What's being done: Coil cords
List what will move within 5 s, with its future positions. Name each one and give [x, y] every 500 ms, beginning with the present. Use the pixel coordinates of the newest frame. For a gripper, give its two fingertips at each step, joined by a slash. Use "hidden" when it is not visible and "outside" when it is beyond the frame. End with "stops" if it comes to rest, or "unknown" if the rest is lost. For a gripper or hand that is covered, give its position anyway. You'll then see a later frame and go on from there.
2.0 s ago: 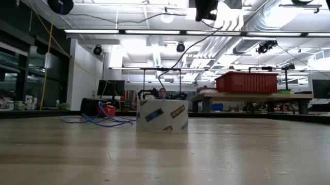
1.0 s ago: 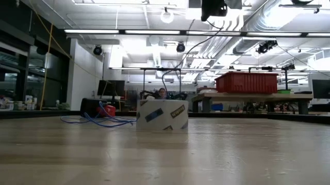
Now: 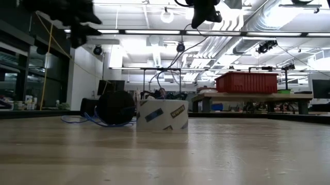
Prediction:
black round cord reel: [116, 108] [116, 108] [116, 108] [116, 108] [116, 108] [116, 108] [115, 100] [108, 58] [102, 17] hidden hidden
black cord: [174, 64] [174, 65] [173, 66] [173, 65] [172, 64] [171, 63] [170, 62] [162, 56] [154, 51] [123, 51] [100, 66]
left gripper: [102, 23]/[102, 34] [119, 46]/[113, 58] [133, 67]/[123, 78] [131, 78]/[122, 83] [125, 86]/[116, 89] [126, 92]/[117, 95] [125, 105]/[117, 104] outside outside outside outside
right gripper: [192, 27]/[195, 28] [192, 28]/[195, 29] [191, 29]/[194, 30] [189, 29]/[192, 30] [186, 28]/[189, 29] [185, 27]/[188, 29] [184, 27]/[187, 28] [185, 26]/[188, 28] [186, 25]/[189, 27] [181, 13]/[183, 14] [175, 1]/[177, 2]

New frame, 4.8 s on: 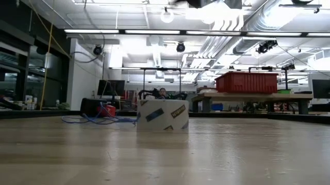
black cord: [95, 53] [106, 85] [125, 62] [121, 54] [120, 53] [120, 53] [127, 53] [135, 52] [137, 53] [137, 53] [130, 55]
blue cable: [101, 117] [100, 109] [99, 108] [98, 106] [97, 106] [98, 106] [100, 105] [104, 100] [107, 103] [109, 110] [110, 110]

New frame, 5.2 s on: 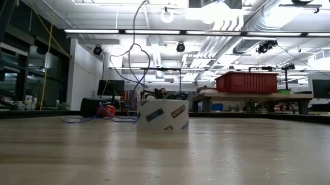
black cord: [131, 55] [130, 54] [132, 52] [130, 50] [127, 49] [132, 50] [129, 50] [133, 48] [146, 45] [159, 42] [150, 42]
blue cable: [111, 109] [111, 109] [111, 109] [111, 110] [110, 112] [110, 111] [110, 112] [108, 113] [106, 114] [104, 115] [103, 116]

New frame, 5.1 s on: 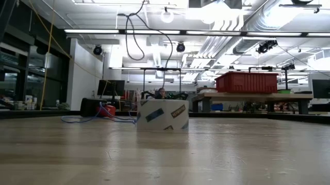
black cord: [147, 42] [140, 38] [144, 37] [148, 37] [145, 38] [140, 36] [150, 36] [145, 35] [147, 35] [159, 37] [165, 39]

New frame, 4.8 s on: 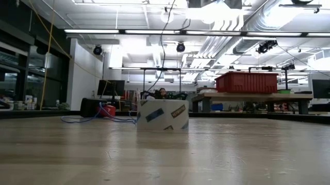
black cord: [167, 40] [162, 38] [156, 35] [155, 39] [146, 41] [138, 42] [135, 41] [136, 41] [142, 41] stops

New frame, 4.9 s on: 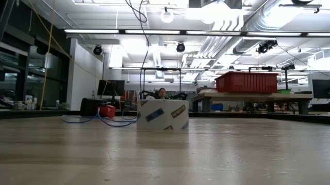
black cord: [141, 41] [140, 41] [135, 41] [128, 39] [132, 39] [139, 38] [143, 38] [146, 38] [149, 39] stops

